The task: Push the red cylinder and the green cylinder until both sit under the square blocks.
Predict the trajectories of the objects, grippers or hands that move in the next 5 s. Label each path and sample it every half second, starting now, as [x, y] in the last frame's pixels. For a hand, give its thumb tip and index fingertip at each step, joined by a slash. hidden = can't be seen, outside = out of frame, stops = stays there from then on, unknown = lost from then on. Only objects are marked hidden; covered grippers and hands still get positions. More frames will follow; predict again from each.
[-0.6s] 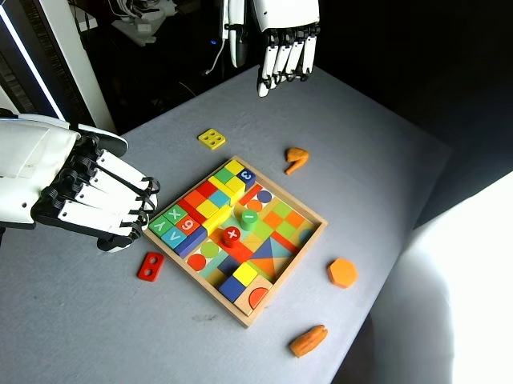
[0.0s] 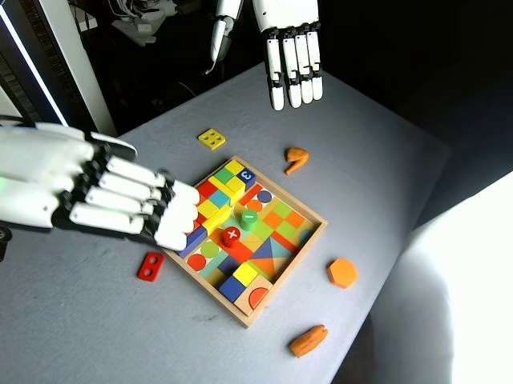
left robot hand: [135, 154]/[197, 196] [173, 160]/[230, 207] [211, 166]/[262, 219] [224, 170]/[271, 225] [220, 173]/[265, 228] [218, 176]/[262, 231] [219, 180]/[264, 234] [203, 187]/[244, 241] [188, 194]/[224, 248] [182, 196]/[218, 251] [177, 197]/[213, 255]

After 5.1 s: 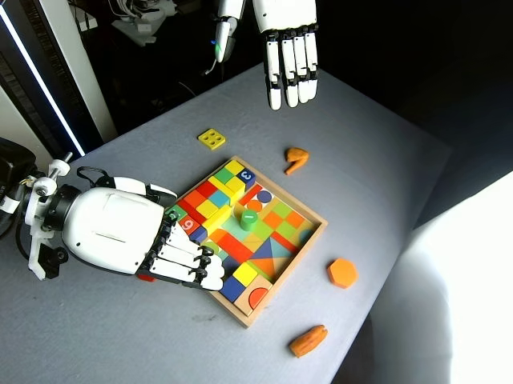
left robot hand: [176, 198]/[212, 255] [195, 181]/[236, 237] [214, 165]/[261, 220] [233, 154]/[283, 208] [239, 160]/[285, 214] [241, 165]/[285, 220] [233, 169]/[276, 225] [210, 180]/[253, 240] [194, 188]/[236, 249] [190, 185]/[234, 249] [189, 177]/[235, 248]

